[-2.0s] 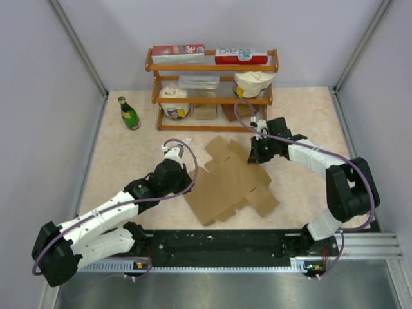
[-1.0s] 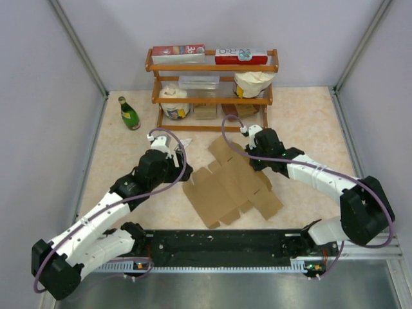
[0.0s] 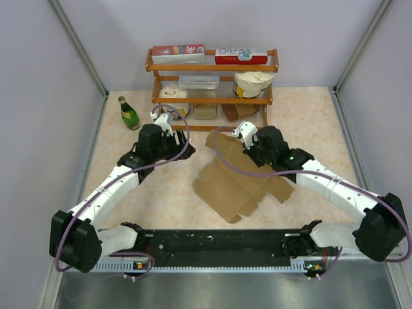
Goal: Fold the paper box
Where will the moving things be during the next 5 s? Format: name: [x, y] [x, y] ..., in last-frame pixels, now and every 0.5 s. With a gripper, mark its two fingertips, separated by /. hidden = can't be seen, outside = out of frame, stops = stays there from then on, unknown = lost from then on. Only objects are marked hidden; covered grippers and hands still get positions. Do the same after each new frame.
brown cardboard box blank: [241, 177] [246, 178] [245, 185] [244, 188] [244, 190] [243, 189] [242, 191] [242, 192] stops
robot's left gripper: [181, 151]/[194, 149] [187, 151]/[198, 150] [188, 156]/[198, 155] [193, 158]/[200, 157] [194, 158]/[198, 157] [198, 158]/[203, 157] [207, 147]/[213, 147] [213, 142]/[221, 143] [212, 143]/[218, 144] [221, 153]/[221, 153] [222, 161]/[222, 161]
robot's right gripper: [251, 153]/[251, 153] [253, 154]/[253, 154] [248, 159]/[248, 158] [248, 161]/[248, 160] [249, 163]/[249, 162] [248, 162]/[249, 162] [246, 164]/[246, 164] [246, 165]/[246, 165] stops

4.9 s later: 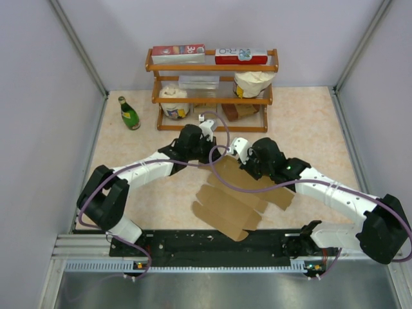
robot's left gripper: [222, 158]/[222, 158] [222, 163]/[222, 163] [228, 165]/[228, 165] [230, 163]/[230, 163] [202, 164]/[202, 164] [199, 173]/[199, 173] [205, 174]/[205, 174] [214, 175]/[214, 175] [222, 184]/[222, 184] [222, 183]/[222, 183] [192, 143]/[192, 143]

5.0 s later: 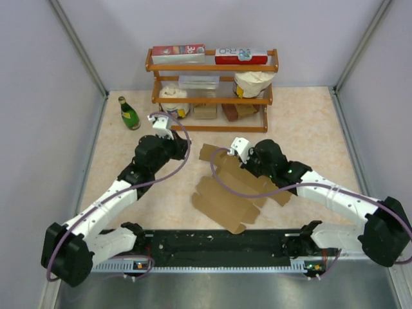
brown cardboard box blank: [239, 187] [241, 192] [241, 194] [241, 196] [241, 196] [239, 197] [240, 200] [243, 198] [244, 195] [244, 191] [245, 187]
robot's left gripper: [190, 142]/[190, 142] [191, 134]/[195, 134] [205, 159]/[208, 159] [207, 172]/[211, 174] [211, 170]/[215, 174] [215, 174]/[219, 179] [215, 176]/[220, 182] [214, 178]/[220, 184] [216, 175]/[222, 181] [214, 169]/[223, 175] [217, 172]/[225, 178]

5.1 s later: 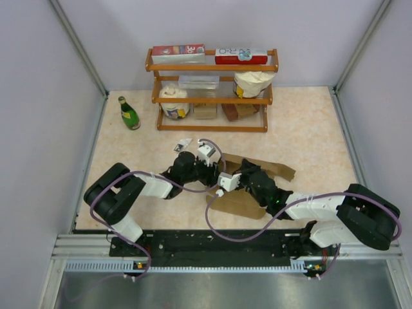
robot's left gripper: [217, 172]/[226, 178] [217, 168]/[226, 175] [216, 167]/[225, 173] [220, 167]/[228, 173] [219, 167]/[224, 170] [220, 164]/[224, 165] [222, 164]/[223, 164] [213, 164]/[227, 169] [200, 180]/[215, 185] [191, 181]/[207, 185] [188, 180]/[205, 184]
robot's right gripper: [243, 159]/[243, 159] [243, 161]/[243, 161] [242, 163]/[242, 163] [241, 167]/[241, 165] [242, 169]/[242, 166] [243, 171]/[243, 167] [243, 172]/[244, 168] [242, 172]/[243, 167] [238, 173]/[241, 165] [237, 175]/[241, 166] [235, 162]/[244, 151]

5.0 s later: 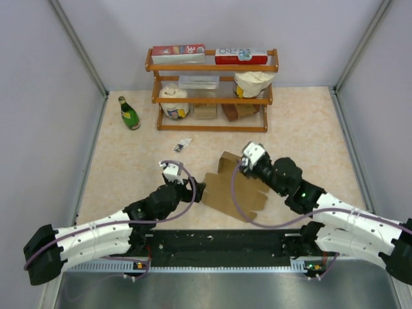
robot's left gripper: [188, 180]/[205, 184] [188, 181]/[204, 184] [188, 182]/[203, 185] [188, 182]/[202, 185] [188, 183]/[202, 186] [188, 183]/[202, 186] [187, 184]/[202, 186] [186, 180]/[202, 183] [179, 160]/[196, 160] [189, 133]/[206, 135] [203, 114]/[221, 118]
robot's right gripper: [237, 158]/[246, 148] [241, 147]/[241, 147] [239, 156]/[239, 156] [237, 161]/[237, 161] [237, 163]/[237, 163] [234, 160]/[235, 160] [230, 160]/[230, 160] [241, 153]/[244, 152] [262, 167]/[268, 166] [265, 170]/[271, 169] [267, 171]/[273, 171]

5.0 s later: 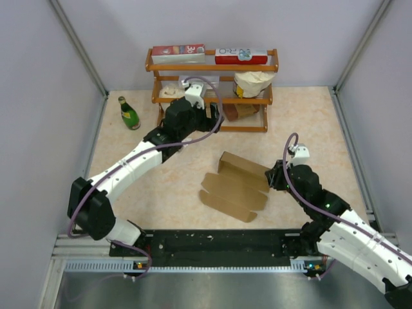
robot's left gripper: [205, 114]/[223, 118] [209, 114]/[226, 119] [205, 114]/[223, 119] [200, 119]/[218, 124] [198, 125]/[216, 131] [197, 127]/[215, 133] stops
robot's right gripper: [267, 171]/[274, 171] [268, 173]/[275, 173] [266, 176]/[278, 176] [264, 178]/[278, 178] stops

